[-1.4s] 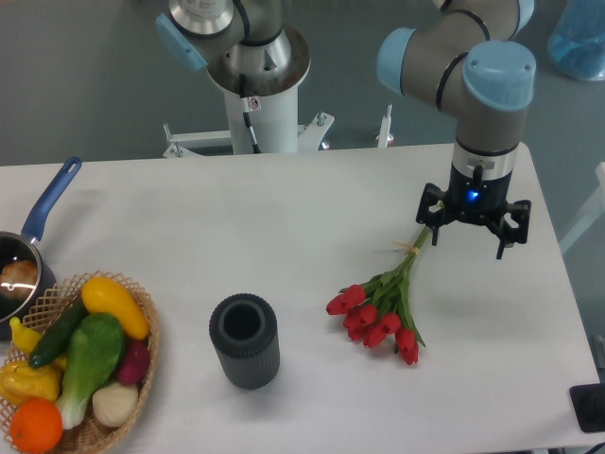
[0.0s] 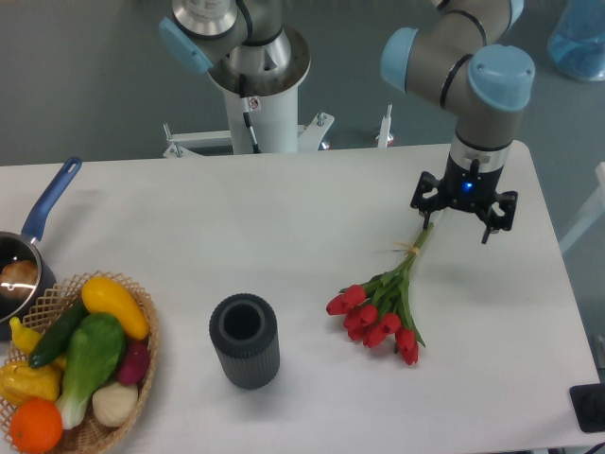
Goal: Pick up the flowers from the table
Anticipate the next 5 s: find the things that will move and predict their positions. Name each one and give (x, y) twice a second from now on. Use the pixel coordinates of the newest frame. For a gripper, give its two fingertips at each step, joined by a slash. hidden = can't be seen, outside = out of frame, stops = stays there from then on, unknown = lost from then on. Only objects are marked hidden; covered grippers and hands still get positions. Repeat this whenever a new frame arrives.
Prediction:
bunch of red tulips: (383, 304) (383, 304) (383, 304) (383, 304) (383, 304) (383, 304) (383, 304) (380, 301) (384, 303) (404, 309) (427, 316)
gripper: (484, 237)/(430, 225) (459, 235)/(412, 214) (447, 252)/(403, 229) (446, 277)/(400, 256) (433, 279)/(390, 256) (427, 273)/(385, 250) (419, 272)/(385, 252) (412, 269)/(391, 257) (411, 268)/(402, 262) (416, 268)/(408, 264) (441, 282)/(431, 278)

